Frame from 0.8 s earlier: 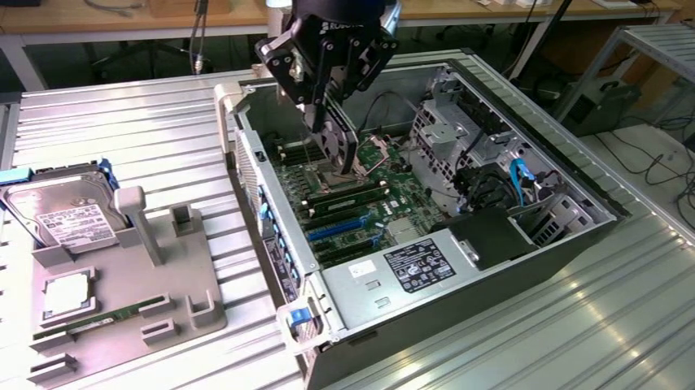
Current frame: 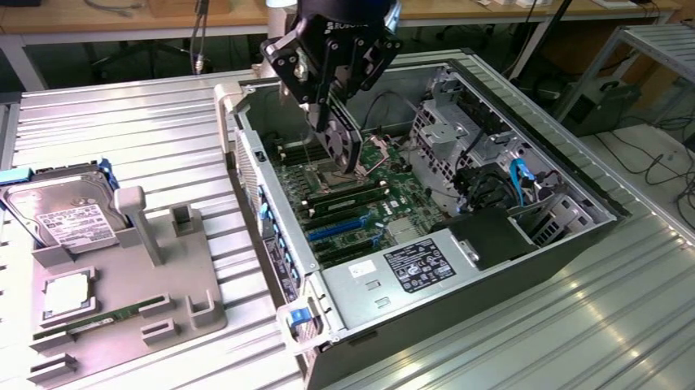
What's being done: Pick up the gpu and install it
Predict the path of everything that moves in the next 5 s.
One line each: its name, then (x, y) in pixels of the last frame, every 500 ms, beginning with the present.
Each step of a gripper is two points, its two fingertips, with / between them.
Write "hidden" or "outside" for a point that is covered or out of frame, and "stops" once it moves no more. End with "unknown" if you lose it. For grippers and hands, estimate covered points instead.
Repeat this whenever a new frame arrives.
graphics card: (332, 121) (336, 120) (340, 120) (344, 119) (350, 118) (358, 116) (366, 115) (371, 114) (374, 113) (377, 113) (379, 112)
gripper: (333, 123)/(319, 127) (335, 123)/(321, 127) (338, 122)/(324, 126) (343, 122)/(330, 125) (355, 120)/(342, 123) (361, 119)/(347, 122) (363, 118)/(350, 122) (367, 118)/(353, 121) (369, 117)/(356, 121) (372, 117)/(359, 120) (375, 116)/(362, 120)

